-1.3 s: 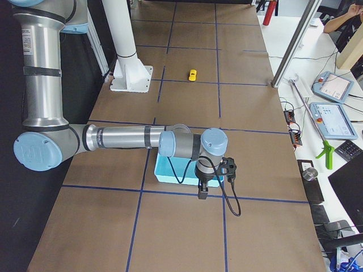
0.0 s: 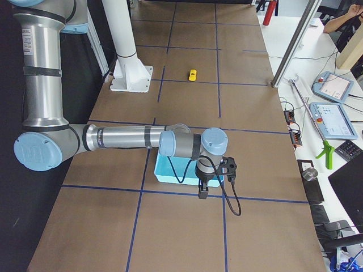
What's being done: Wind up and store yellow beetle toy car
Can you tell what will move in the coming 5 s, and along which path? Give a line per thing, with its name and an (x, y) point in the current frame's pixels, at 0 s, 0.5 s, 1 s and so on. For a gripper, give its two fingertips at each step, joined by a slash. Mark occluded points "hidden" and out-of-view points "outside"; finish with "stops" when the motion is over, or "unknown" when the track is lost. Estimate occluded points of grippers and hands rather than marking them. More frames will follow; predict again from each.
robot's left gripper: (205, 4)/(203, 8) (206, 3)/(204, 7) (208, 5)/(204, 9) (213, 13)/(206, 17) (212, 29)/(202, 32) (202, 43)/(191, 44) (196, 55)/(185, 54) (199, 62)/(187, 61) (201, 68)/(189, 67) (203, 74)/(192, 73) (202, 78)/(190, 77)

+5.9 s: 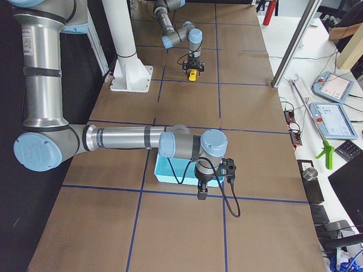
yellow beetle toy car: (193, 75) (193, 75) (193, 75) (194, 73) (195, 72) (198, 72) (199, 72) (199, 72) (199, 69) (200, 63) (200, 57)
robot's left gripper: (202, 80)/(190, 79) (201, 82)/(189, 81) (198, 83)/(190, 82) (199, 82)/(192, 81) (202, 80)/(195, 80) (204, 80)/(197, 80) (204, 81)/(198, 81) (204, 81)/(197, 81) (205, 79)/(198, 79) (207, 73)/(201, 73) (206, 67)/(200, 66)

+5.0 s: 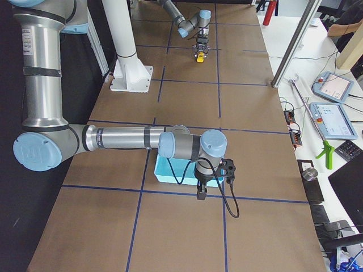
yellow beetle toy car: (200, 57) (197, 68) (193, 84) (187, 107) (182, 130) stops
robot's left gripper: (206, 67)/(200, 66) (208, 59)/(198, 59) (211, 55)/(201, 55) (210, 45)/(200, 45) (210, 37)/(201, 37) (212, 23)/(205, 25) (212, 11)/(207, 16) (206, 6)/(203, 11) (202, 5)/(200, 9) stops
robot's right gripper: (200, 176)/(199, 196) (200, 176)/(200, 196) (199, 176)/(199, 196) (199, 177)/(199, 197) (199, 177)/(199, 197) (198, 177)/(198, 197) (200, 173)/(200, 193) (205, 160)/(210, 178) (199, 135)/(209, 147) (180, 115)/(193, 122) (175, 121)/(190, 122)

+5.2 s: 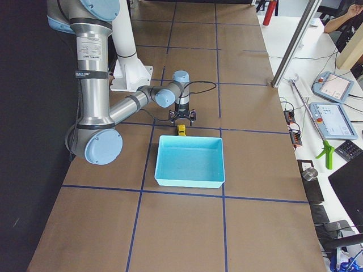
yellow beetle toy car: (181, 130) (181, 130) (183, 129) (184, 128) (187, 144) (190, 160) (190, 166) stops
robot's right gripper: (175, 125)/(190, 125) (175, 129)/(190, 129) (176, 131)/(190, 130) (181, 128)/(188, 128) (180, 120)/(188, 120) (182, 151)/(191, 151) (187, 165)/(195, 166) (186, 165)/(194, 166) (184, 164)/(192, 165) (183, 161)/(194, 162) (182, 152)/(199, 154)

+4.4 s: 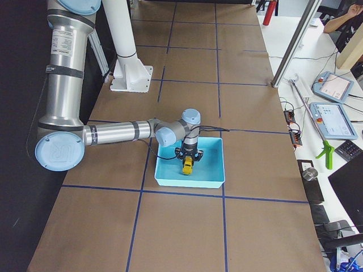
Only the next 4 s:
robot's right gripper: (184, 162)/(193, 164) (181, 154)/(197, 156) (184, 148)/(201, 154) (183, 159)/(195, 175) (188, 173)/(187, 193) (192, 183)/(190, 204) (194, 183)/(193, 204) (192, 172)/(189, 192) (190, 173)/(187, 193)

